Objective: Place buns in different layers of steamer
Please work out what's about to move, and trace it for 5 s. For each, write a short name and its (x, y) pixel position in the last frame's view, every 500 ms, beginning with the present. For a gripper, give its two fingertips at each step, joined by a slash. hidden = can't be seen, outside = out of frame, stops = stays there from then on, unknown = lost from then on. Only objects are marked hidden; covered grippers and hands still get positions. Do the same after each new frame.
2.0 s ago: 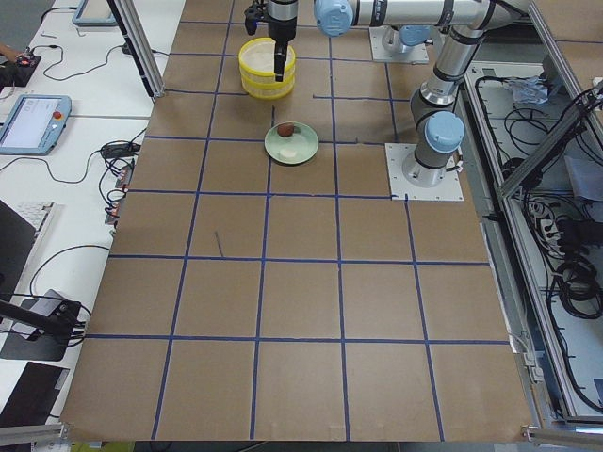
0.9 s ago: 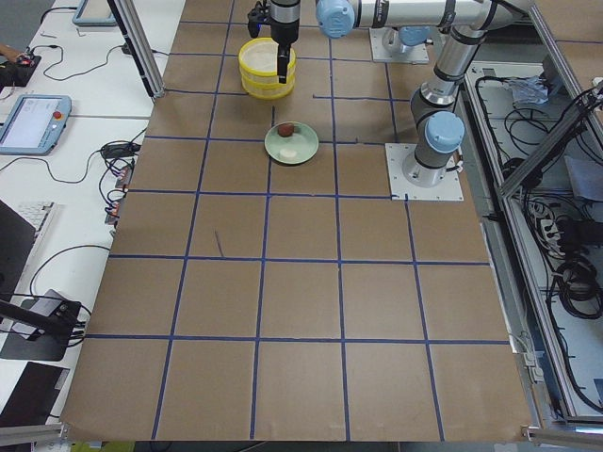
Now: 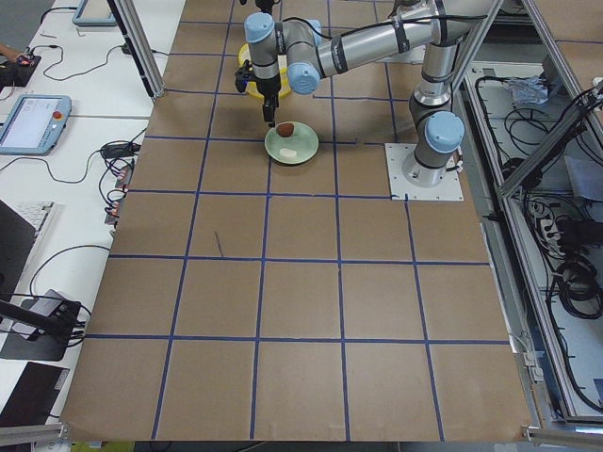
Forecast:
white bun: (288, 153) (288, 153) (288, 153) (288, 152) (283, 144) (279, 136) (274, 119) (271, 87) (275, 82) (279, 78) hidden
yellow steamer layer: (267, 61) (267, 61) (267, 60) (267, 57) (268, 38) (270, 19) (271, 4) hidden hidden (271, 0) (270, 4)
robot's left gripper: (273, 125)/(276, 107) (278, 147)/(282, 130) (282, 155)/(286, 138) (287, 157)/(291, 141) (289, 158)/(292, 146) (287, 151)/(288, 150) (276, 124)/(277, 123) (271, 79)/(271, 78) (274, 67)/(274, 66) (279, 72)/(278, 67) (275, 77)/(274, 59)
robot's right gripper: (266, 40)/(269, 28) (267, 45)/(270, 34) (268, 48)/(271, 40) (272, 46)/(272, 45) (275, 47)/(275, 46) (270, 22)/(270, 21) outside outside stops

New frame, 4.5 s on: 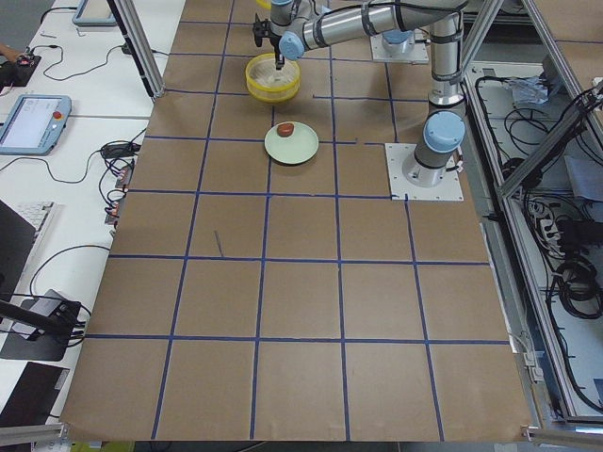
brown bun: (285, 130) (285, 130) (285, 130) (285, 130) (285, 130) (285, 130) (278, 121) (270, 110) (267, 101) (268, 93) (269, 91)
yellow steamer layer: (271, 0) (271, 4) (270, 8) (264, 30) (264, 49) (269, 58) (270, 62) stops
robot's left gripper: (278, 71)/(278, 67) (276, 76)/(275, 59) (265, 105)/(267, 87) (279, 132)/(281, 115) (286, 137)/(288, 122) (287, 134)/(287, 127) (279, 124)/(279, 123) (271, 110)/(271, 108) (269, 99)/(270, 98) (272, 93)/(272, 92) (272, 93)/(272, 91)
robot's right gripper: outside outside outside (270, 15)/(270, 14) (269, 40)/(270, 39) (277, 46)/(277, 45) stops

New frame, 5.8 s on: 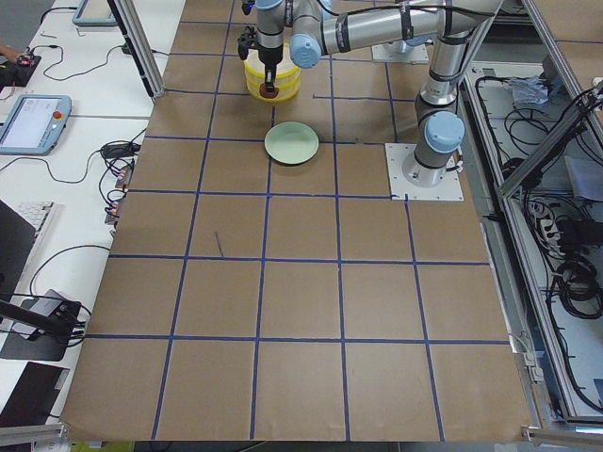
brown bun: (269, 91) (268, 80) (268, 71) (271, 69) (275, 67) stops
robot's left gripper: (271, 93)/(271, 92) (271, 88)/(271, 86) (269, 66)/(269, 64) (269, 50)/(269, 48) (271, 53)/(270, 41) (256, 82)/(260, 63) (273, 96)/(275, 77) (277, 93)/(281, 75) (278, 92)/(282, 73) stops
robot's right gripper: (274, 48)/(276, 42) (271, 14)/(275, 2) outside outside outside stops

